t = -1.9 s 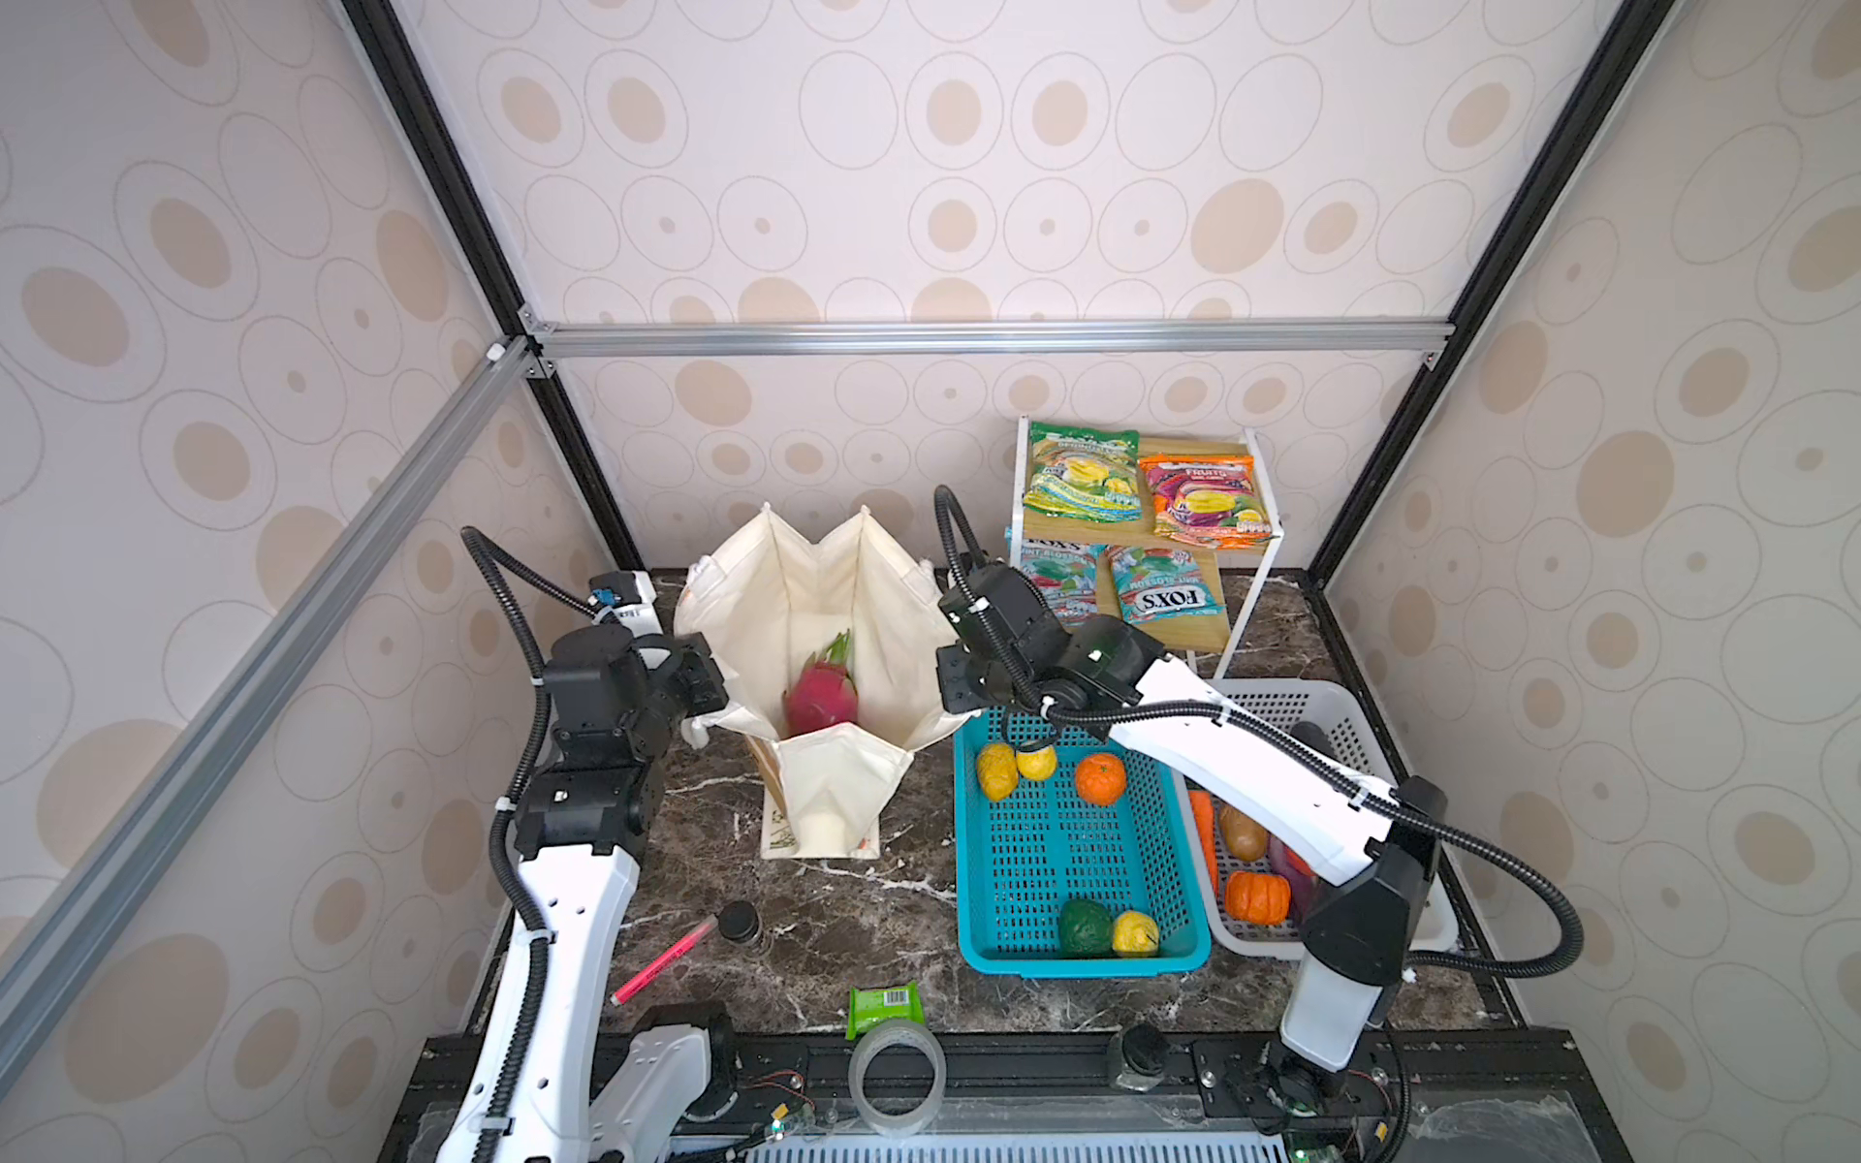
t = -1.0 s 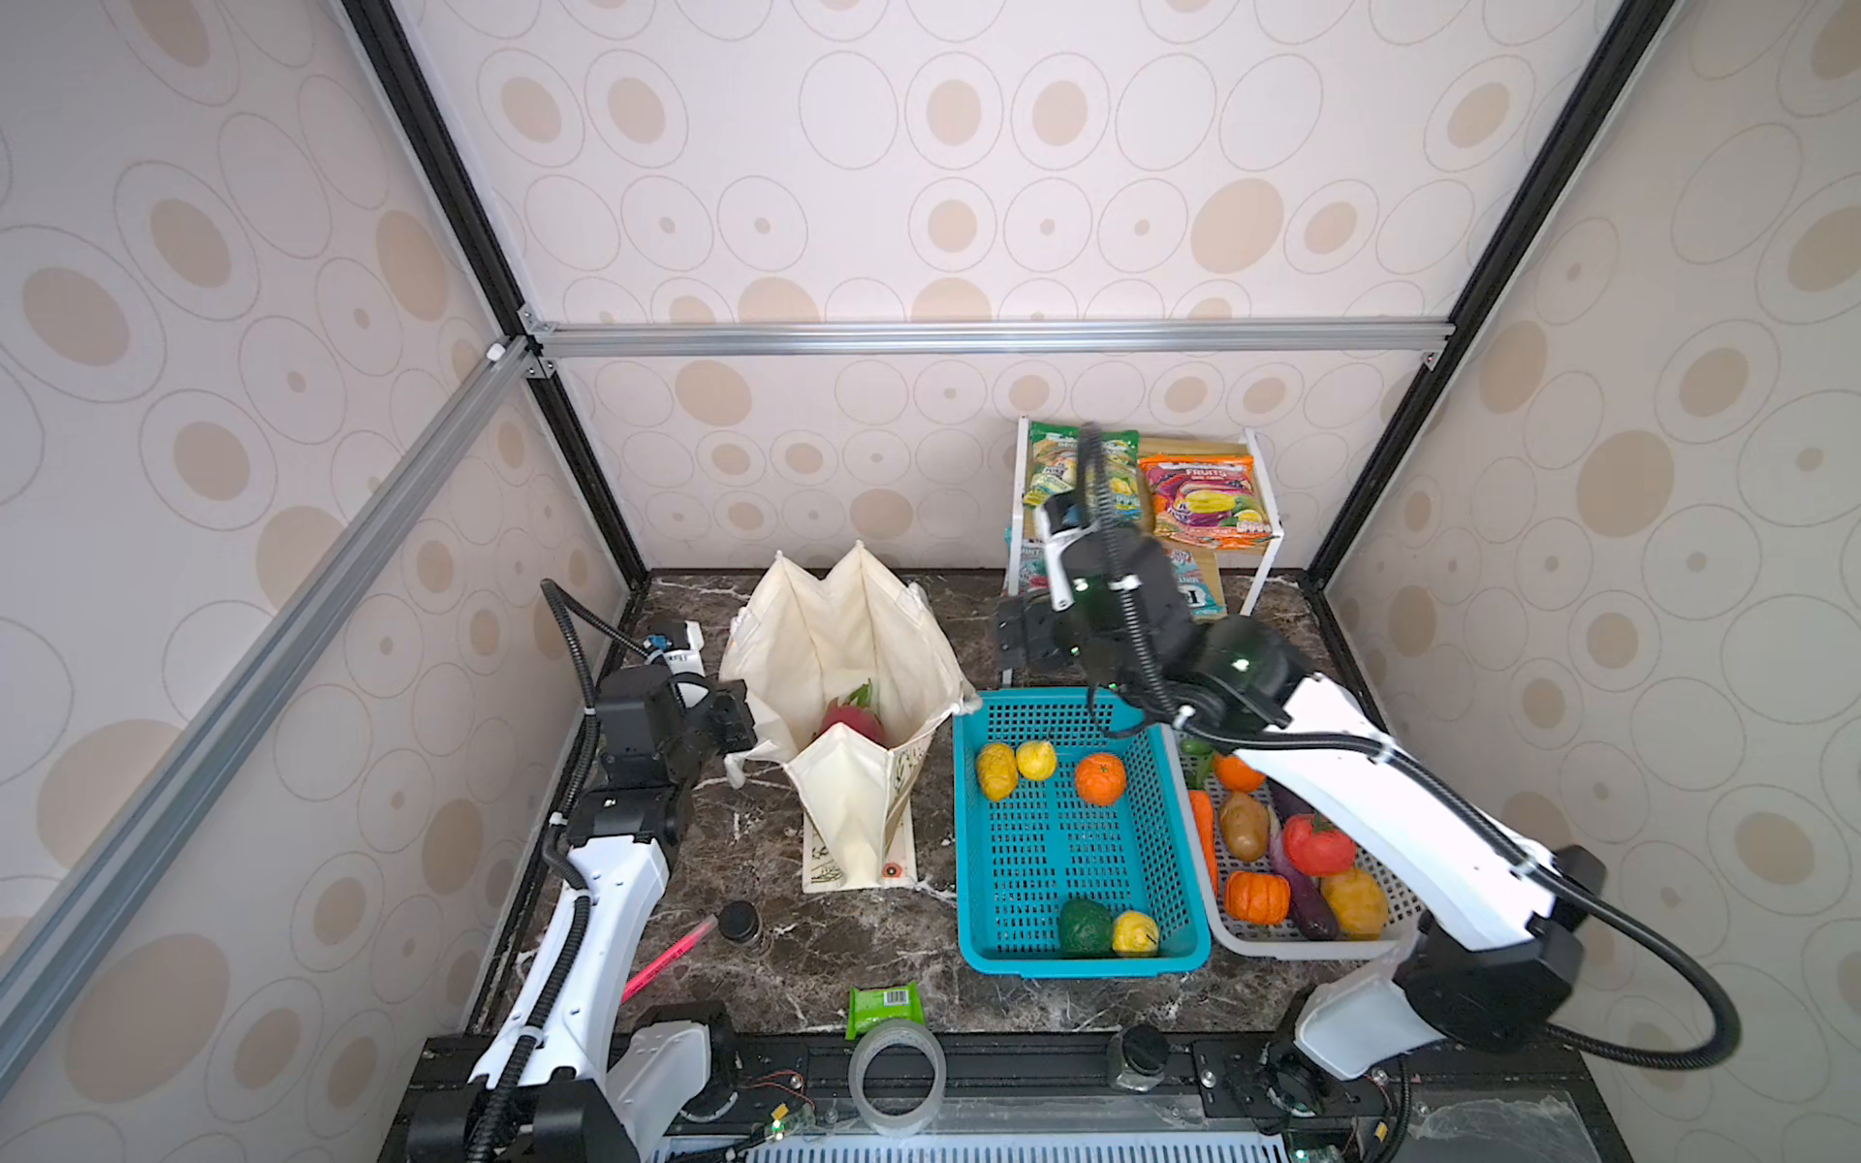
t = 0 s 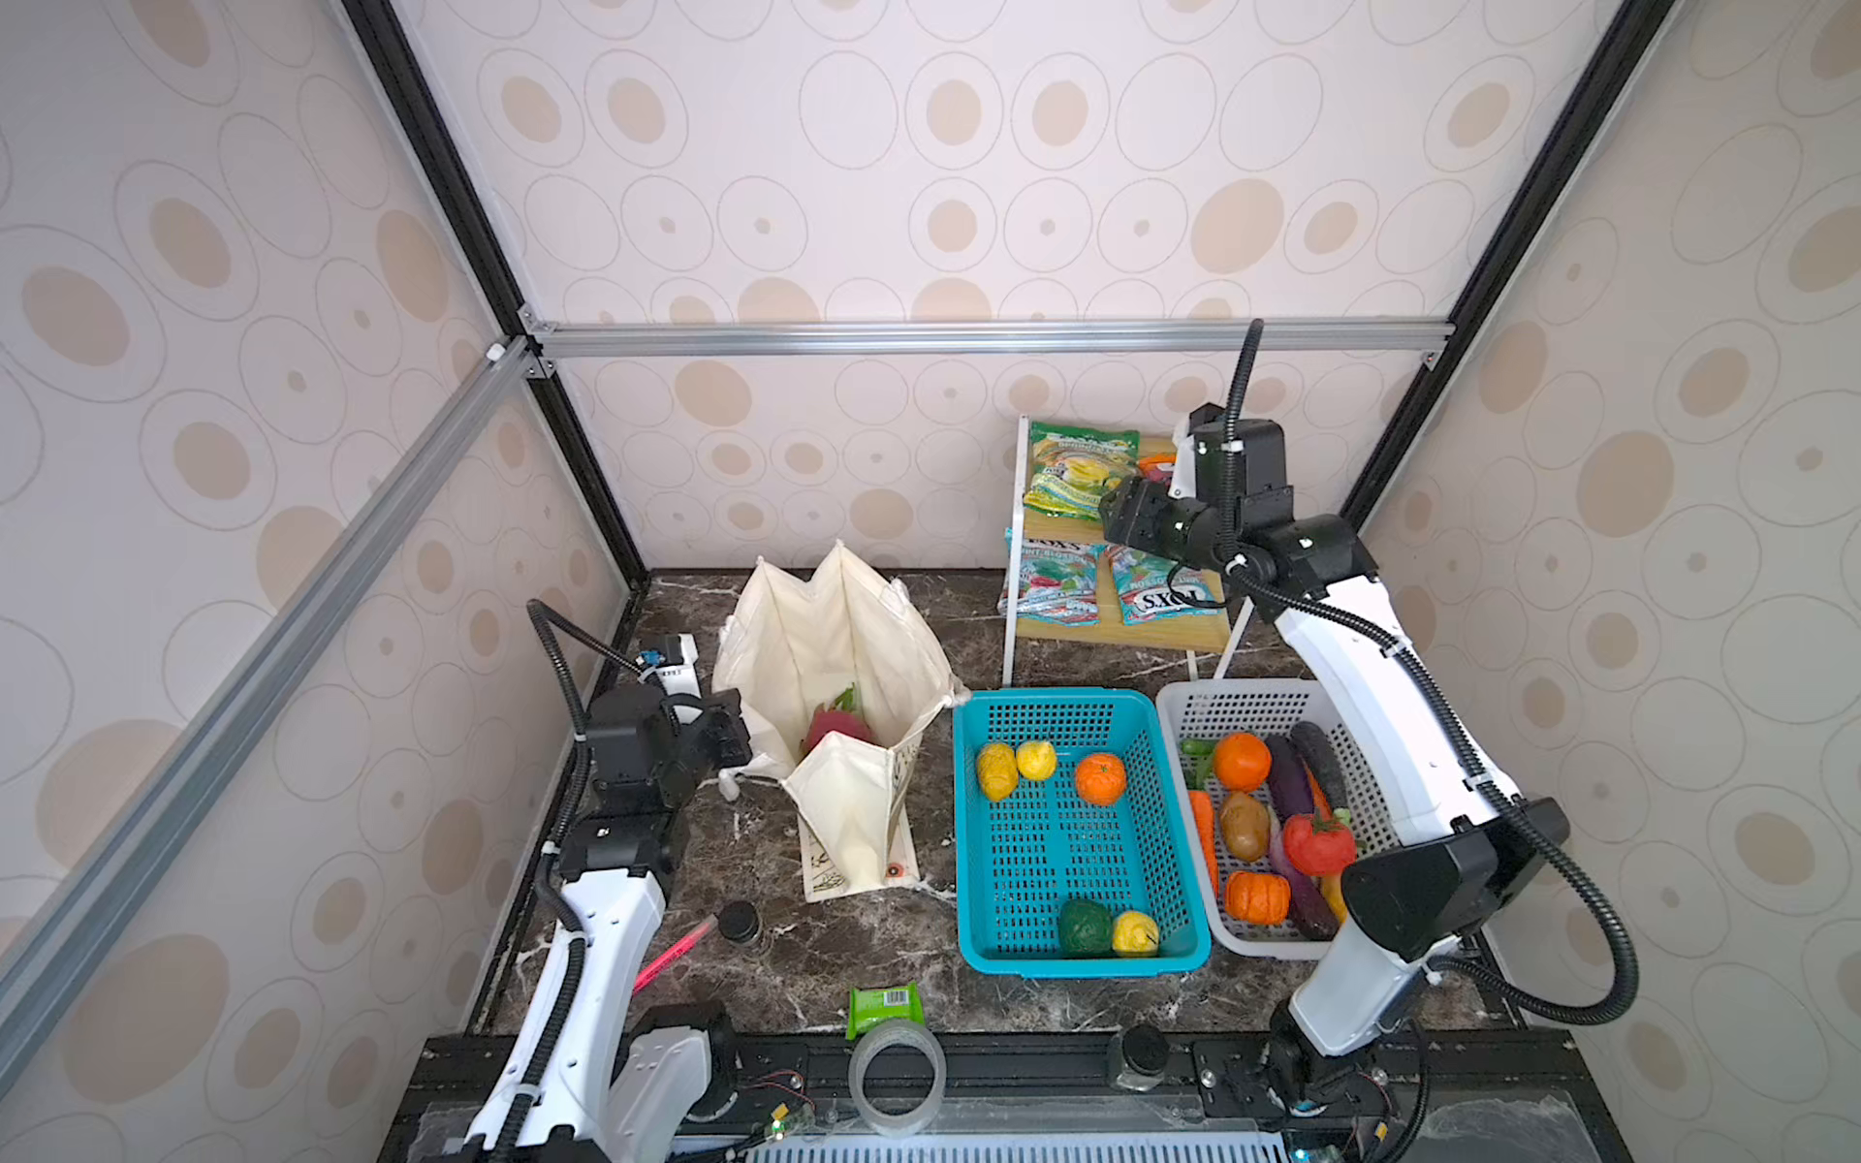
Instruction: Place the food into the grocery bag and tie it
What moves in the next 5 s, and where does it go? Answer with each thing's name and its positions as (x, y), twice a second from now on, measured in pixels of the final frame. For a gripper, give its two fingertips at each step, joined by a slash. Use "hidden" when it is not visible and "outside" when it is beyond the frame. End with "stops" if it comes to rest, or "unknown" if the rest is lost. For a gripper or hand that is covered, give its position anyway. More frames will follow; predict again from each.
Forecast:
robot's right gripper: (1105, 503)/(1154, 518) (1105, 491)/(1143, 506) (1128, 488)/(1172, 500) (1108, 476)/(1152, 488) (1098, 514)/(1143, 529) (1107, 499)/(1148, 517) (1107, 493)/(1140, 508) (1112, 495)/(1120, 500) (1101, 499)/(1104, 500) (1086, 465)/(1087, 465) (1075, 454)/(1076, 454)

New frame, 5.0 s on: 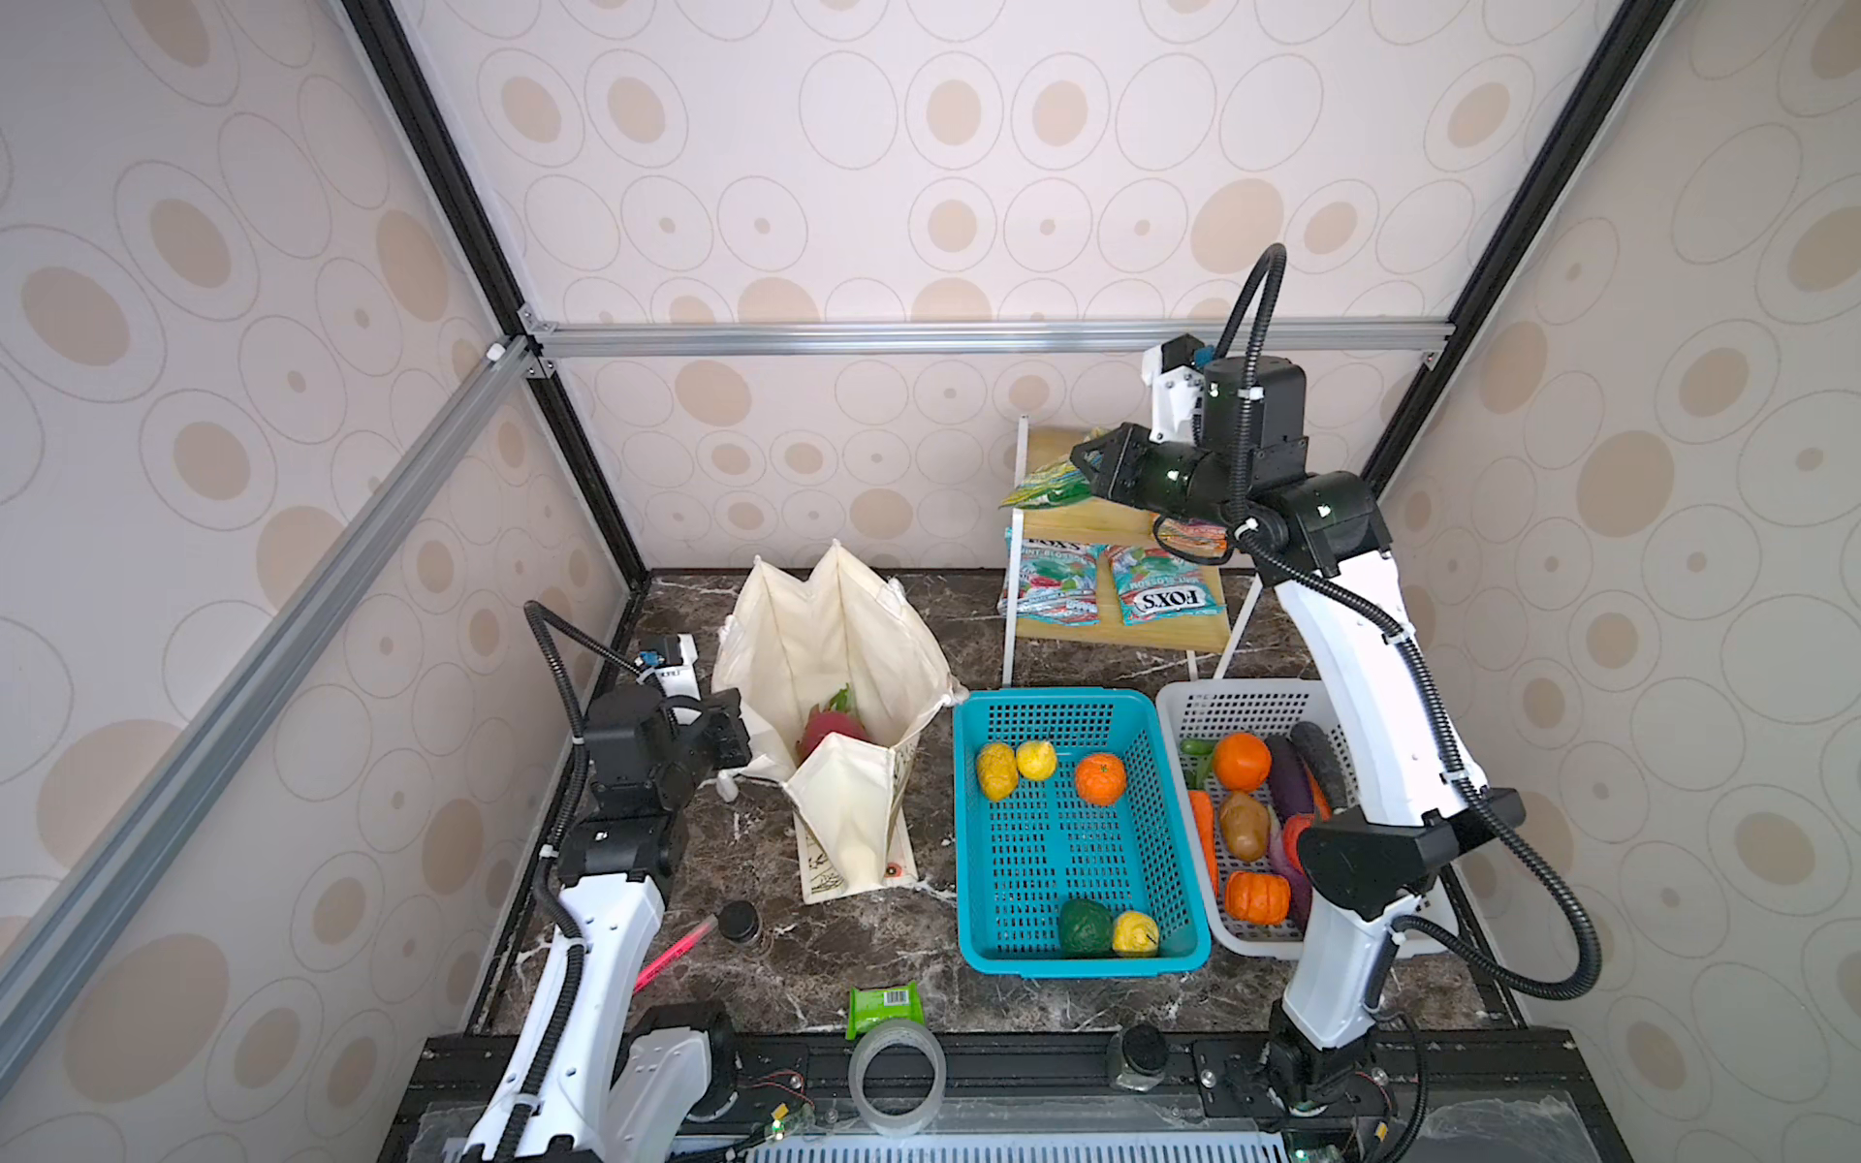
green candy packet: (1056, 483) (964, 565) (836, 638) (808, 683) (812, 693) (824, 693) stops
robot's right gripper: (1075, 454)/(1076, 454) (996, 503)/(996, 503) (822, 591)/(822, 591) (807, 638)/(807, 638) (817, 642)/(817, 642) (830, 660)/(884, 646) (880, 626)/(948, 614) (937, 674)/(940, 673) (918, 673)/(992, 656) (1143, 503)/(1228, 516) (1190, 480)/(1272, 497)

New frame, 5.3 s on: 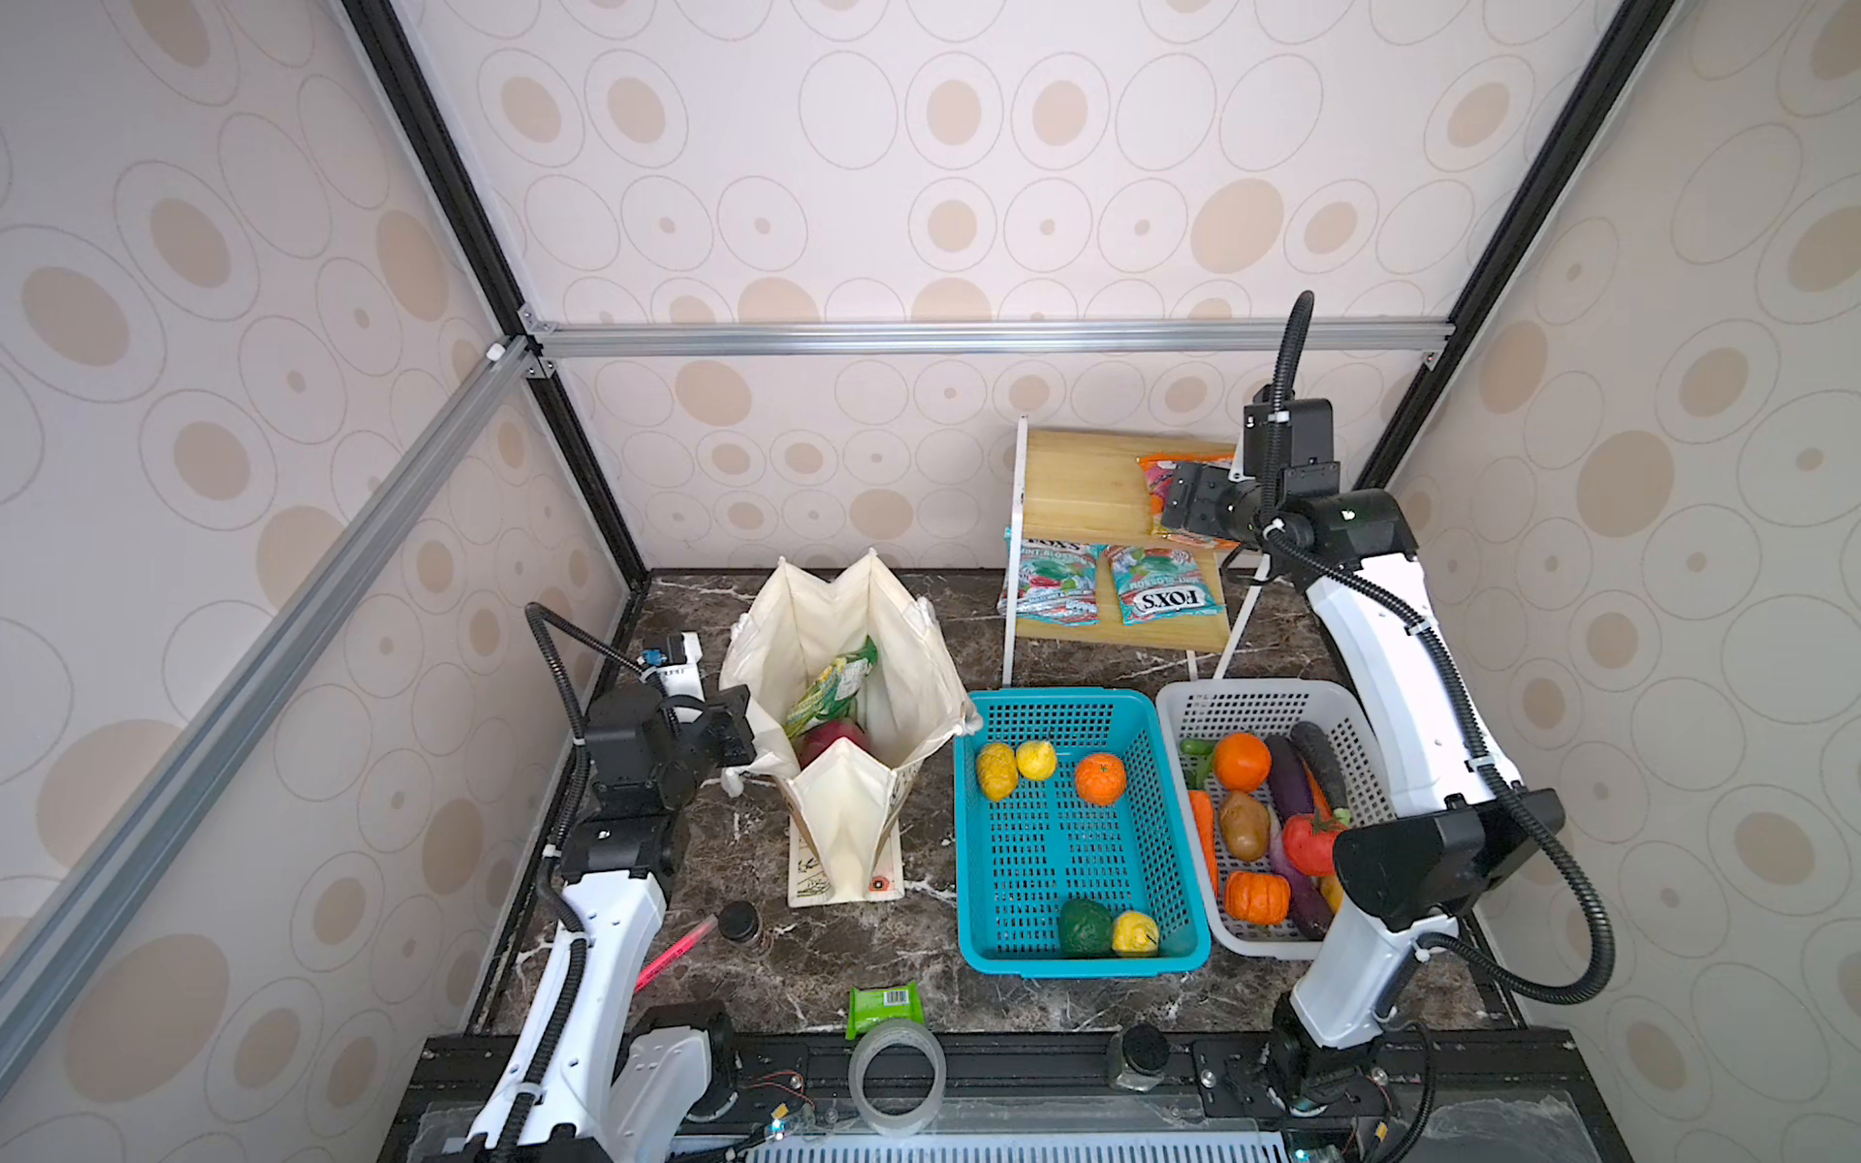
orange candy packet: (1204, 497) (1182, 490) (1180, 488) (1181, 488) (1181, 489) (1181, 491) (1167, 485) (1103, 501) (967, 566) (828, 658) (831, 719)
robot's right gripper: (1174, 490)/(1251, 505) (1148, 468)/(1221, 488) (1217, 497)/(1285, 533) (1188, 527)/(1220, 549) (1191, 521)/(1209, 534) (1195, 526)/(1195, 526) (1187, 482)/(1187, 482) (1139, 474)/(1139, 474) (1001, 532)/(1001, 532) (836, 622)/(836, 622) (861, 723)/(861, 723)

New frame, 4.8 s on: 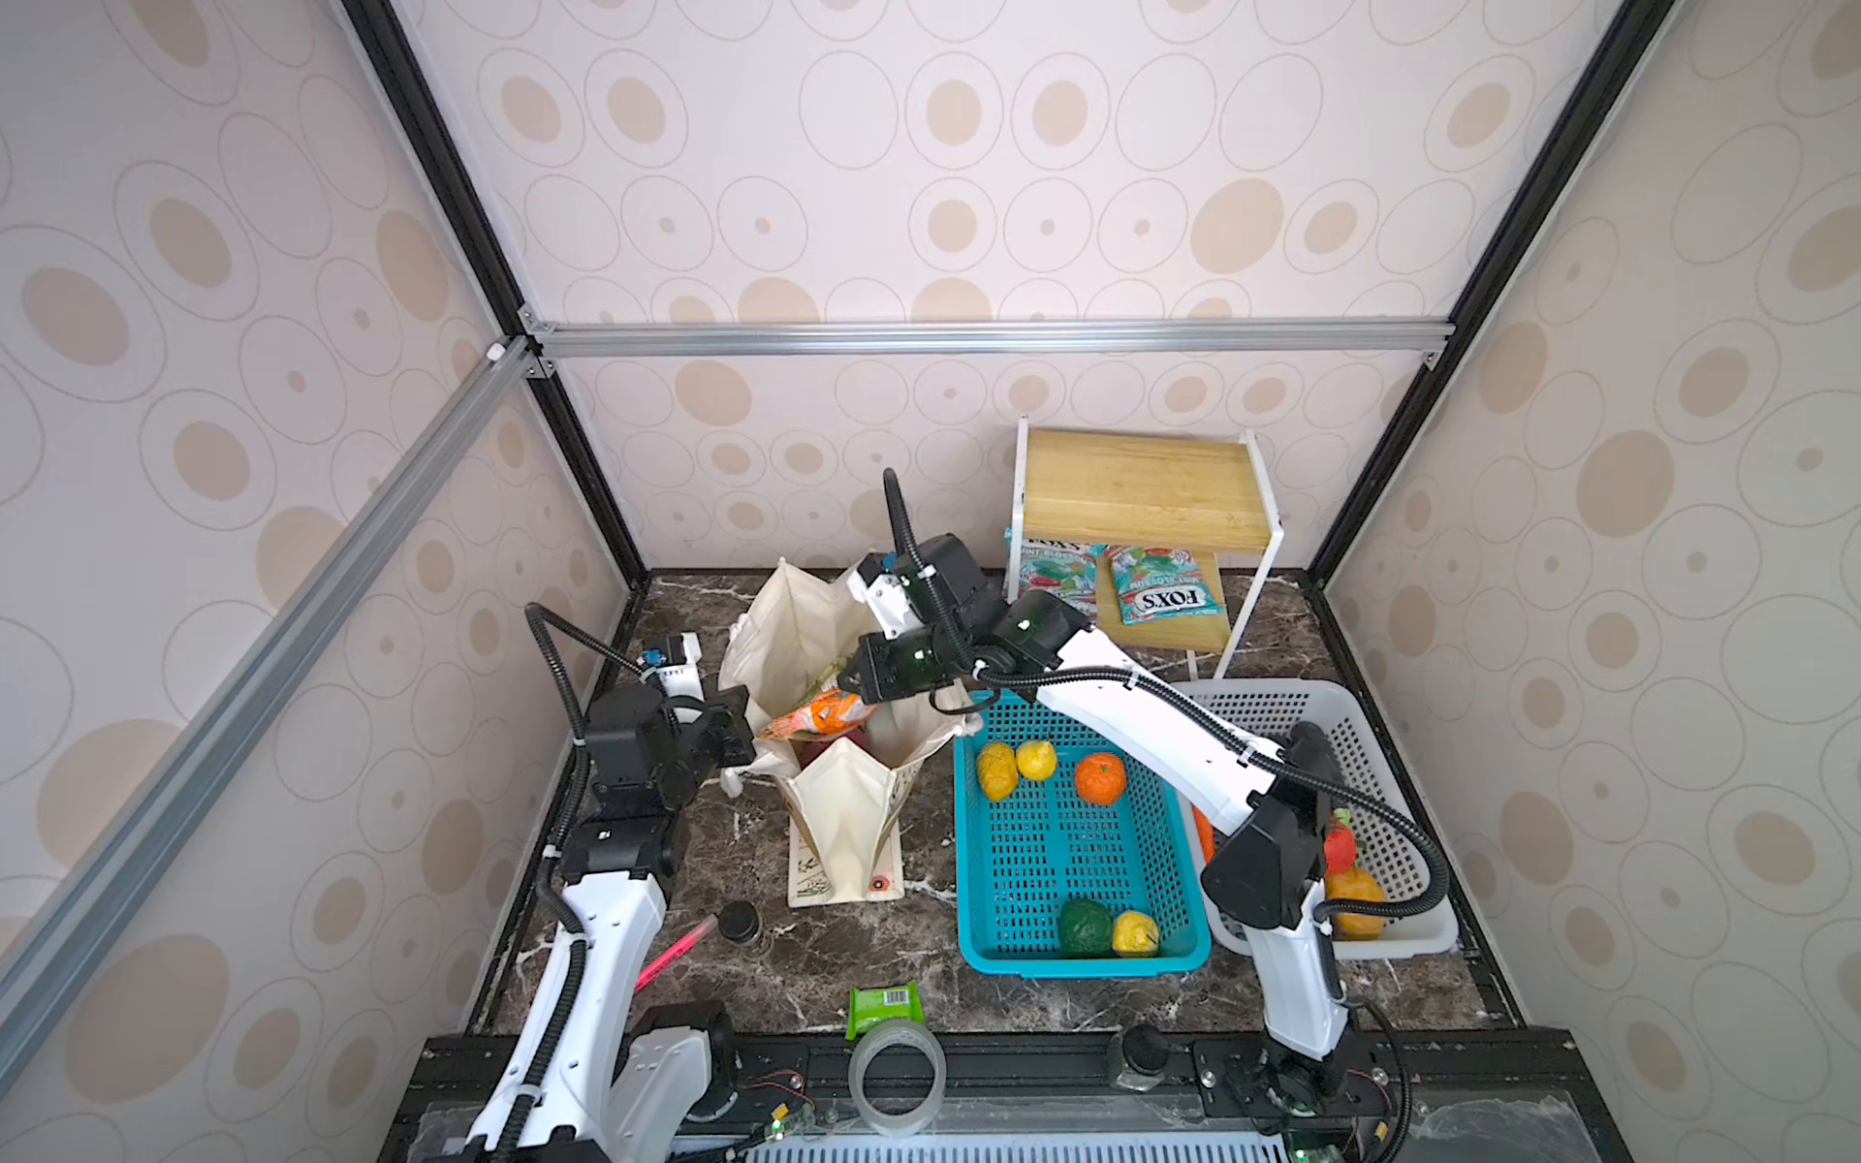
orange candy packet: (826, 712) (838, 729) (850, 746) (854, 750) (860, 745) (876, 748) stops
robot's left gripper: (744, 690)/(744, 690) (744, 690)/(744, 690) (744, 690)/(744, 690) (745, 690)/(745, 690) (739, 630)/(739, 630) (753, 679)/(753, 679) stops
robot's right gripper: (839, 682)/(839, 682) (858, 753)/(876, 741) (877, 696)/(954, 660) (945, 719)/(953, 717) (923, 660)/(923, 660) (937, 674)/(976, 669) (1156, 669)/(1241, 684) (1226, 759)/(1303, 787) (1226, 804)/(1282, 825) (1218, 816)/(1269, 835) (1229, 803)/(1269, 819)

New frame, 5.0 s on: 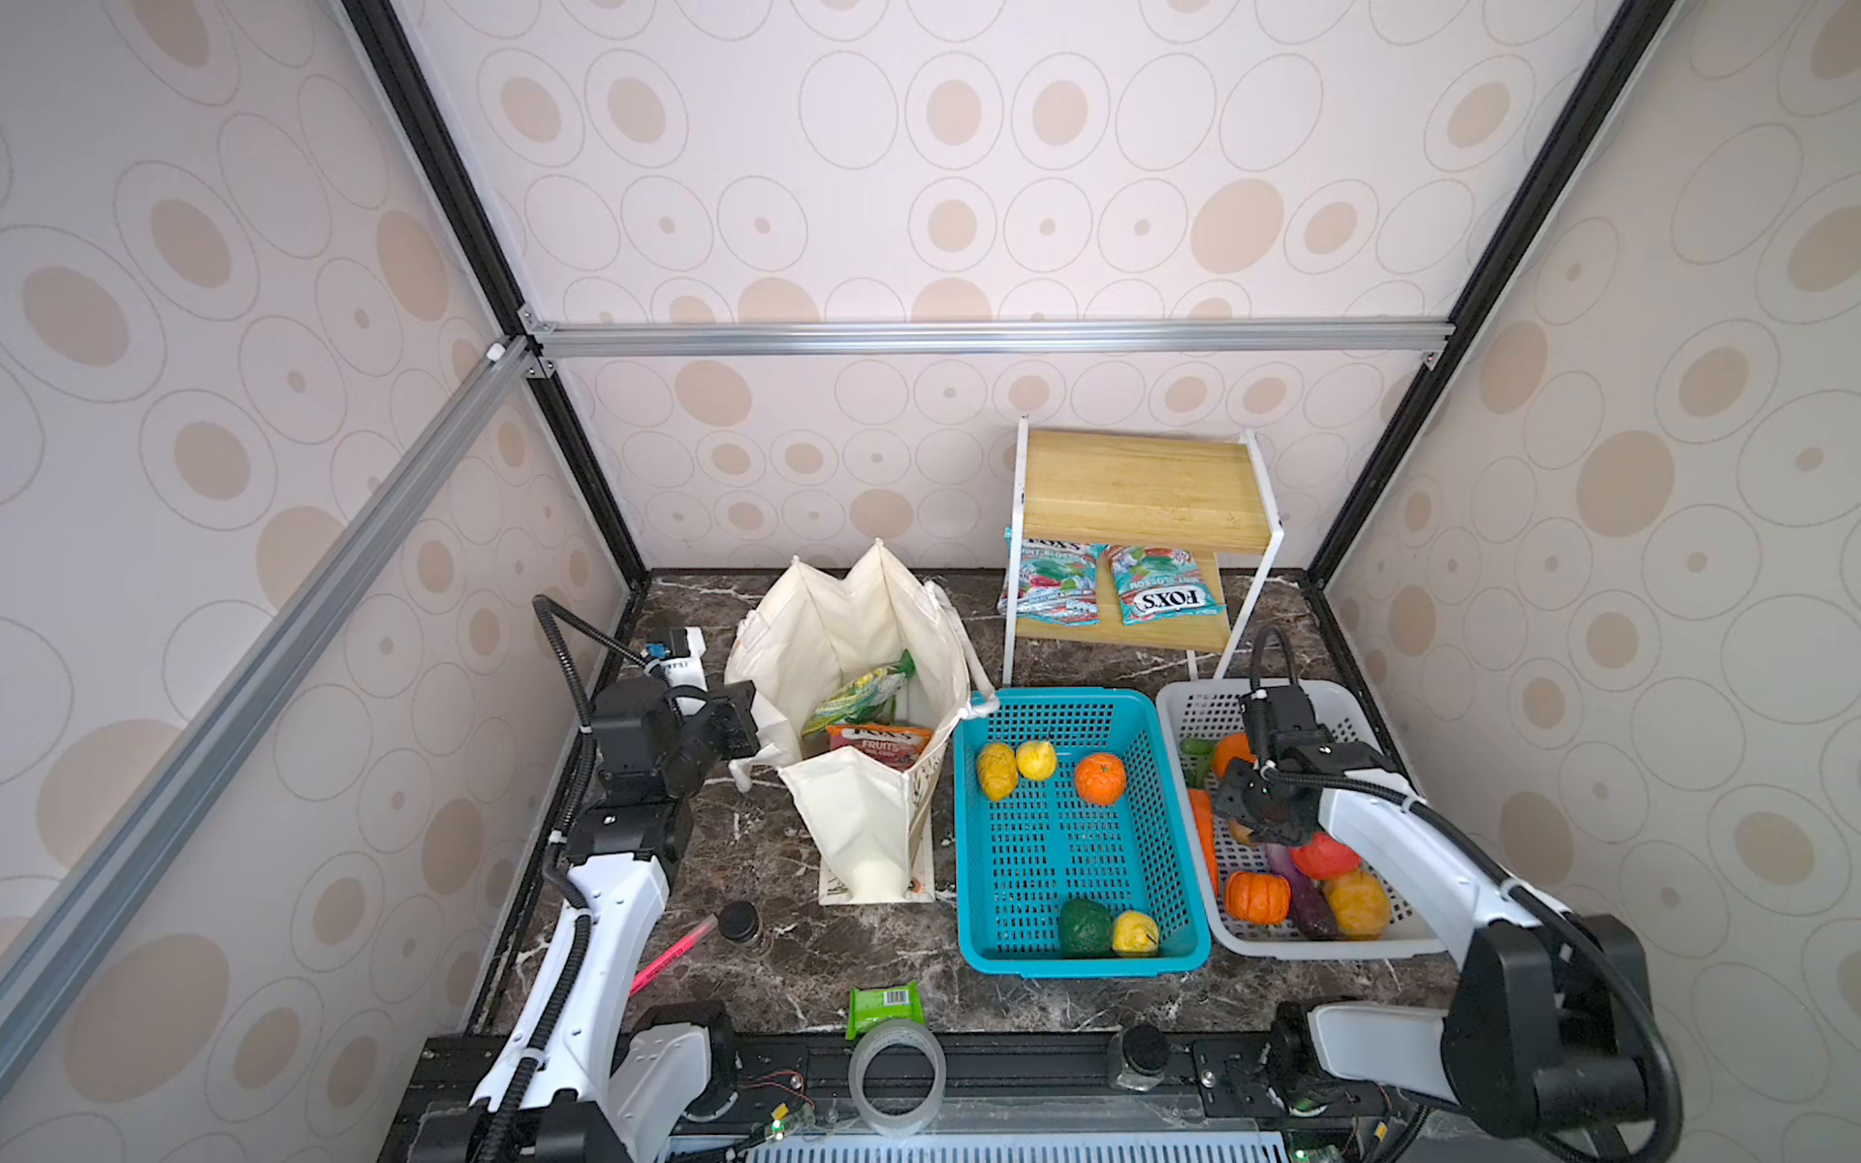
brown potato: (1244, 814) (1253, 764) (1120, 681) (968, 611) hidden (820, 707) (816, 695) (817, 692) (817, 691) (819, 685) (829, 669)
robot's right gripper: (1229, 803)/(1269, 819) (1235, 782)/(1276, 798) (1145, 655)/(1188, 662) (867, 638)/(911, 626) (826, 700)/(864, 684) (821, 721)/(889, 694) (829, 645)/(912, 617) (1002, 676)/(1091, 657) (1198, 709)/(1278, 740) (1208, 774)/(1256, 799) (1204, 793)/(1228, 806)

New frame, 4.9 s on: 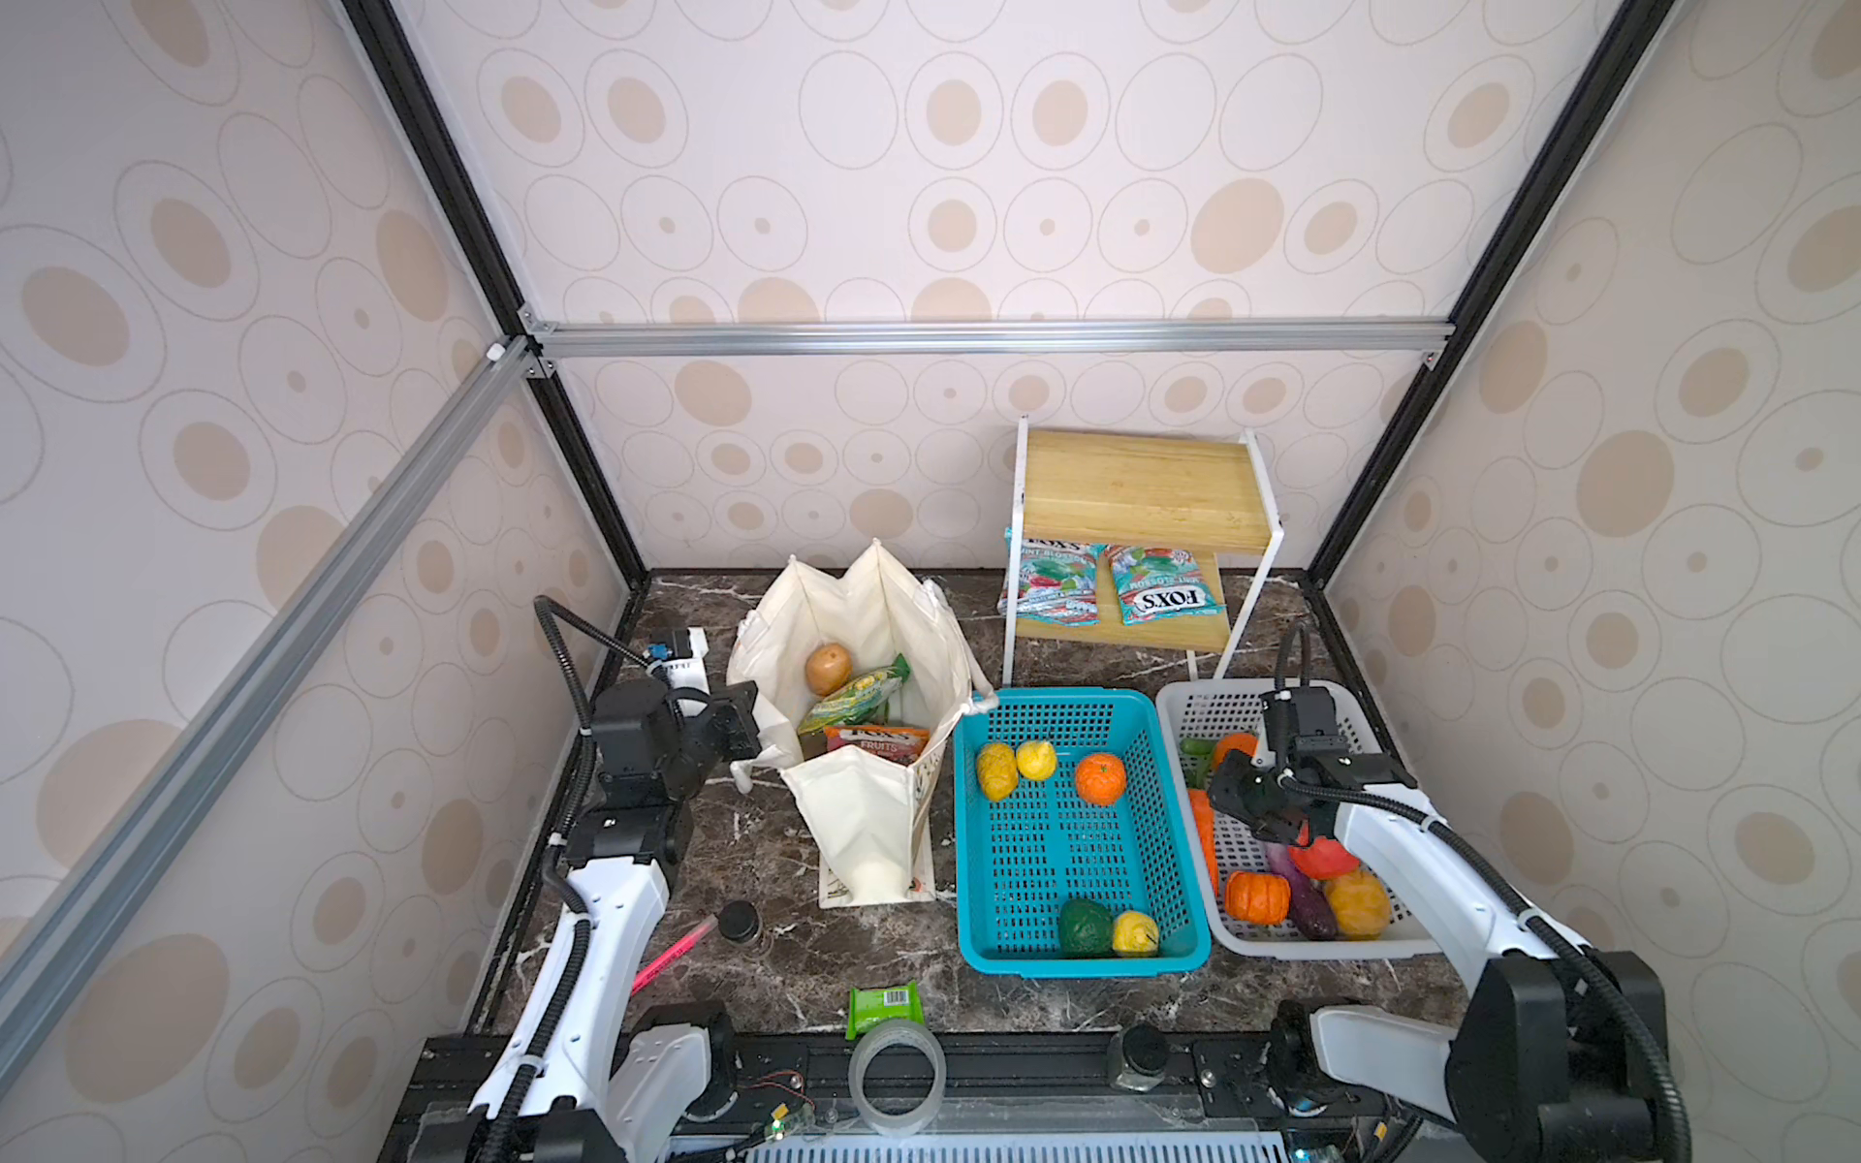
carrot with green leaves: (1204, 823) (1206, 822) (1209, 820) (1222, 806) (1241, 782) (1226, 742) (1141, 681) (956, 641) (881, 692) (881, 720) (881, 726)
robot's right gripper: (1211, 792)/(1233, 804) (1195, 801)/(1218, 814) (1192, 802)/(1216, 817) (1204, 804)/(1222, 815) (1227, 779)/(1244, 790) (1242, 729)/(1261, 739) (1129, 661)/(1148, 664) (930, 611)/(950, 608) (860, 675)/(878, 671) (871, 717)/(890, 711) (860, 734)/(901, 721)

